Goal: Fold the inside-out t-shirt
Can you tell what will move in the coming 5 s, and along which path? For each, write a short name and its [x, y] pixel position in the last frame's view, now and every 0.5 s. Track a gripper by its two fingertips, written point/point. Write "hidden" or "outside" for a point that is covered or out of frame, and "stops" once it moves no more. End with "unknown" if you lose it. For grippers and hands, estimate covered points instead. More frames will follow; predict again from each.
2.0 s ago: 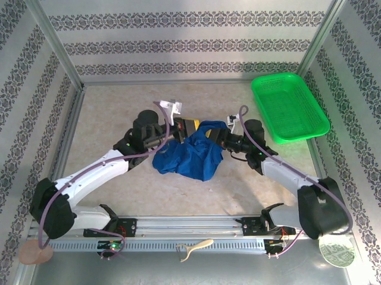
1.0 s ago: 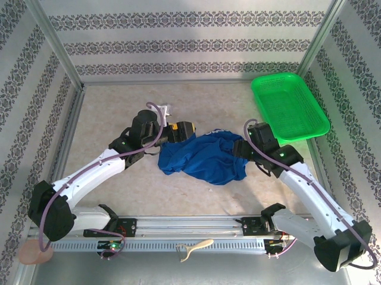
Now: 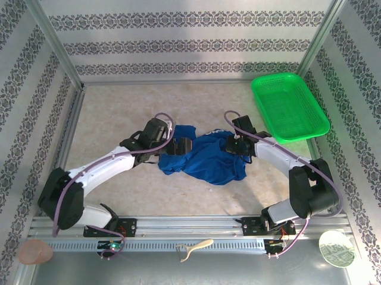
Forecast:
blue t-shirt: [202, 155] [205, 148] [187, 133] [173, 128] [172, 134] [171, 139] [170, 141] stops
robot's left gripper: [170, 144]/[189, 145] [177, 157]/[180, 158] [144, 109]/[144, 108] [140, 141]/[158, 137] [179, 143]/[195, 146] [197, 139]/[199, 139] [199, 136]/[199, 136] [198, 138]/[198, 138] [189, 137]/[189, 137] [186, 137]/[195, 137] [203, 137]/[203, 137]
robot's right gripper: [229, 147]/[231, 148] [233, 128]/[233, 128] [234, 98]/[234, 98] [207, 128]/[207, 128] [207, 129]/[207, 129] [208, 131]/[210, 132] [210, 145]/[220, 148] [204, 150]/[207, 151] [212, 131]/[212, 131] [205, 131]/[205, 131] [212, 129]/[212, 129]

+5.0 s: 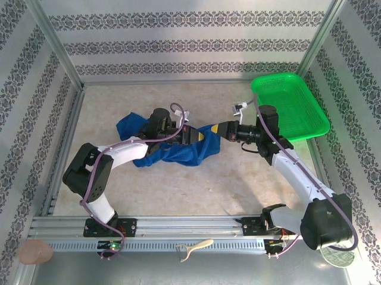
blue t-shirt: [168, 141] [169, 142] [169, 143] [168, 143] [168, 143] [170, 143] [176, 142] [176, 147] [177, 151] [177, 151] [175, 149]
robot's left gripper: [203, 137]/[203, 137] [204, 130]/[204, 130] [201, 131]/[202, 130] [192, 142]/[195, 140] [193, 140]/[195, 138] [192, 140]/[194, 138] [180, 145]/[186, 142] [160, 146]/[171, 145] [156, 139]/[168, 138] [165, 156]/[178, 156] [179, 161]/[193, 162]
robot's right gripper: [212, 129]/[212, 129] [209, 130]/[216, 135] [219, 126]/[226, 129] [205, 144]/[212, 145] [194, 138]/[199, 139] [194, 134]/[194, 134] [215, 115]/[215, 115] [211, 145]/[211, 145] [213, 154]/[223, 157] [222, 169]/[233, 171] [219, 160]/[219, 160]

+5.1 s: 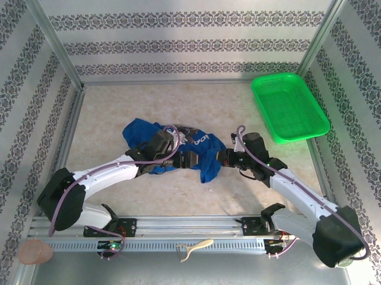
robot's left gripper: [183, 159]/[196, 160] [188, 160]/[200, 161] [197, 156]/[197, 156] [179, 152]/[190, 154] [165, 155]/[182, 157] [172, 164]/[187, 165] [186, 157]/[188, 158] [151, 139]/[169, 137] [127, 161]/[146, 155] [124, 158]/[144, 151] [124, 159]/[143, 151]
robot's right gripper: [217, 156]/[217, 156] [211, 154]/[211, 154] [208, 155]/[213, 156] [211, 172]/[219, 172] [200, 172]/[205, 171] [198, 152]/[198, 152] [198, 155]/[199, 155] [232, 147]/[236, 150] [228, 163]/[238, 167] [210, 172]/[221, 173] [213, 168]/[213, 168]

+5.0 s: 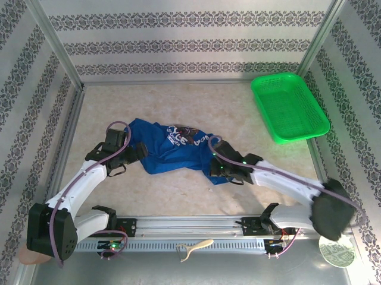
blue t-shirt: [179, 151] [180, 150] [190, 123] [195, 92] [199, 111] [210, 130] [220, 144] [220, 144] [222, 143] [215, 109] [203, 90]
robot's left gripper: [124, 159]/[143, 151] [141, 154]/[154, 148] [155, 113]/[155, 113] [136, 72]/[136, 72] [133, 77]/[133, 77] [131, 120]/[145, 109] [168, 162]/[179, 157] [184, 158]/[192, 155] [191, 159]/[194, 158] [180, 99]/[180, 98] [125, 60]/[126, 59]
robot's right gripper: [213, 167]/[213, 167] [235, 152]/[235, 152] [246, 103]/[246, 103] [272, 56]/[272, 56] [267, 64]/[267, 64] [254, 87]/[254, 87] [254, 93]/[254, 93] [254, 93]/[254, 93] [254, 92]/[254, 93] [267, 76]/[267, 76] [284, 48]/[284, 48]

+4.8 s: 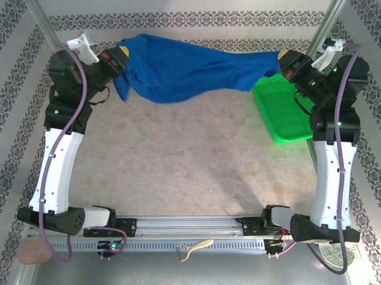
blue t-shirt: [188, 69] [225, 121] [248, 132] [253, 136] [253, 137] [253, 137] [253, 137] [253, 137] [252, 140] [252, 140] [249, 137]
robot's left gripper: [126, 50]/[126, 50] [134, 83]/[138, 79] [166, 132]/[175, 127] [215, 147]/[224, 144] [226, 148]/[236, 146] [228, 152]/[236, 150] [229, 142]/[229, 142] [220, 115]/[230, 114] [221, 139]/[234, 140] [223, 142]/[230, 143] [216, 116]/[216, 116]
robot's right gripper: [282, 53]/[282, 53] [278, 53]/[278, 53] [267, 62]/[267, 62] [281, 77]/[281, 77] [285, 82]/[285, 82] [286, 81]/[286, 81] [286, 80]/[287, 80] [287, 81]/[287, 81] [284, 89]/[284, 89] [284, 89]/[284, 89] [286, 86]/[286, 86]

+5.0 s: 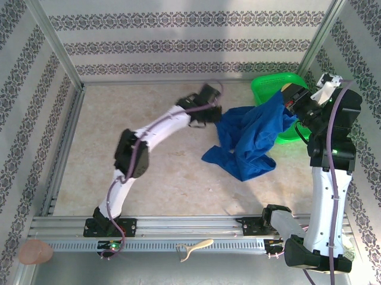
blue t-shirt: [249, 137] [232, 136] [215, 134] [199, 133] [191, 134] [190, 134] [190, 134] [190, 133] [188, 129] [185, 117] [189, 115]
robot's left gripper: [217, 117]/[217, 117] [130, 44]/[130, 44] [111, 76]/[111, 76] [127, 103]/[127, 103] [124, 98]/[133, 88] [154, 124]/[169, 124] [156, 116]/[168, 118] [161, 118]/[167, 120] [162, 115]/[162, 115] [131, 75]/[131, 75] [135, 60]/[135, 60]
robot's right gripper: [286, 86]/[286, 86] [292, 75]/[292, 75] [295, 64]/[295, 64] [245, 57]/[245, 57] [224, 53]/[234, 58] [234, 132]/[246, 138] [232, 139]/[244, 146] [229, 141]/[240, 148] [235, 142]/[235, 142] [257, 124]/[257, 124] [267, 112]/[267, 112]

